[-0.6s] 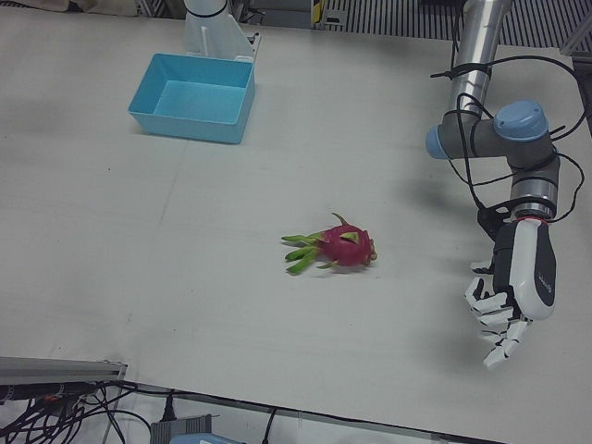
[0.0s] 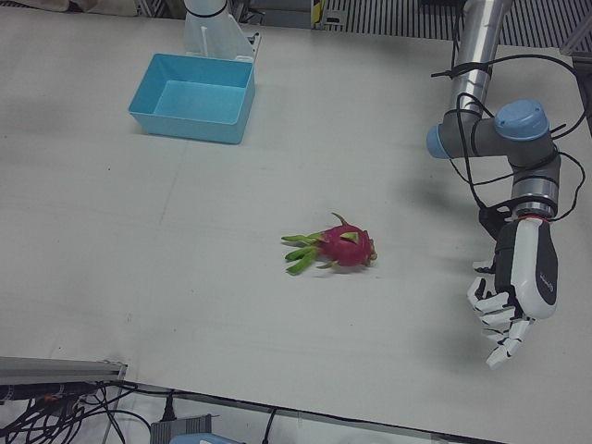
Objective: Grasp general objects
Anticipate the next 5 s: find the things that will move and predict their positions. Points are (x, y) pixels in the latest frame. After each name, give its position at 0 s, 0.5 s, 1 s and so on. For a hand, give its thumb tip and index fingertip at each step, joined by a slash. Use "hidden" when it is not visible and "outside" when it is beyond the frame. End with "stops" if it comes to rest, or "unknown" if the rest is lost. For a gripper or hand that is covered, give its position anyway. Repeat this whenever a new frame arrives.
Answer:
white five-fingered robot hand: (475, 265)/(481, 279) (461, 246)/(454, 259) (441, 229)/(423, 242) (392, 226)/(372, 241) (358, 225)/(336, 244) (351, 227)/(328, 257) (345, 229)/(320, 266) (339, 230)/(315, 264) (337, 231)/(315, 260) (337, 230)/(317, 253) (334, 226)/(315, 248)

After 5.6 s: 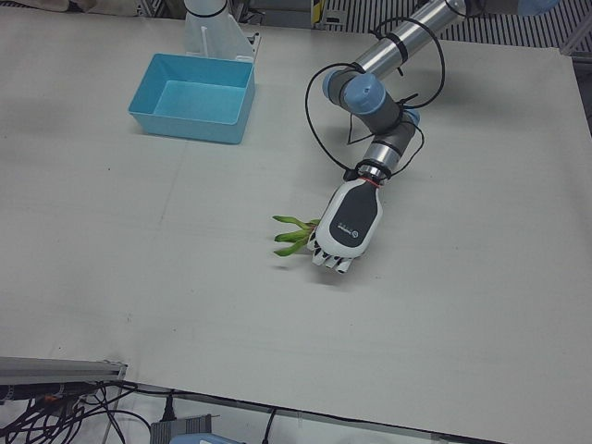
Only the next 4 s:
pink dragon fruit with green leaves: (327, 235) (275, 196) (225, 155) (183, 103) (171, 85) (181, 92) (191, 99) (194, 90) (195, 81)
white five-fingered robot hand: (330, 221)/(313, 241) (281, 184)/(261, 202) (233, 144)/(211, 160) (193, 93)/(167, 105) (171, 68)/(143, 74) (163, 62)/(135, 59) (155, 55)/(127, 45) (164, 76)/(140, 72) (174, 95)/(152, 97)

